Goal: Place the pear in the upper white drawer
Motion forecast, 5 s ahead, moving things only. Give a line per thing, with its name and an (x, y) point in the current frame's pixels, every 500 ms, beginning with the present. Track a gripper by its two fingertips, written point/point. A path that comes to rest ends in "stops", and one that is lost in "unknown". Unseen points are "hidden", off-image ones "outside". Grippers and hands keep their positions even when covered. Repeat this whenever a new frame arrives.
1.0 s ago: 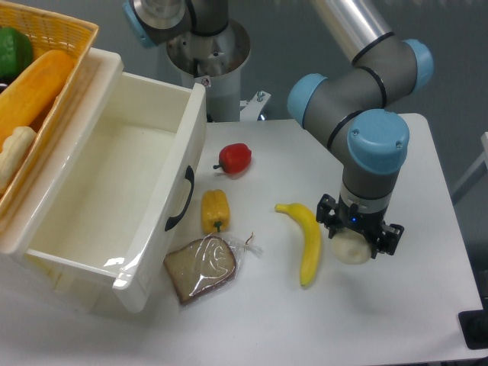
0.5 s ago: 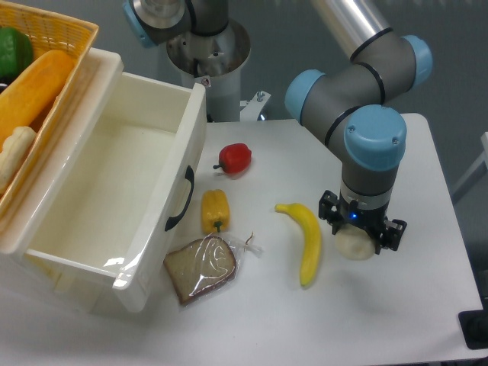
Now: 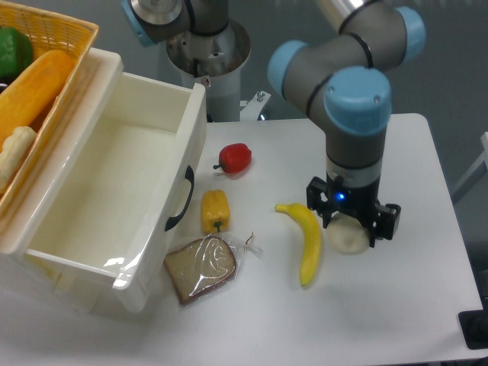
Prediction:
pale cream pear: (348, 233) (301, 211) (246, 195) (182, 183) (117, 171) (111, 174) (115, 172) (123, 192) (117, 235) (124, 247) (126, 249)
gripper: (353, 239)/(344, 235) (326, 219)/(313, 215) (237, 198)/(224, 194) (151, 175)/(139, 168) (127, 181)/(117, 172) (120, 181)/(112, 171) (124, 181)/(118, 170) (140, 190)/(121, 154) (144, 189)/(125, 153) (203, 175)/(166, 148) (283, 164)/(236, 148)

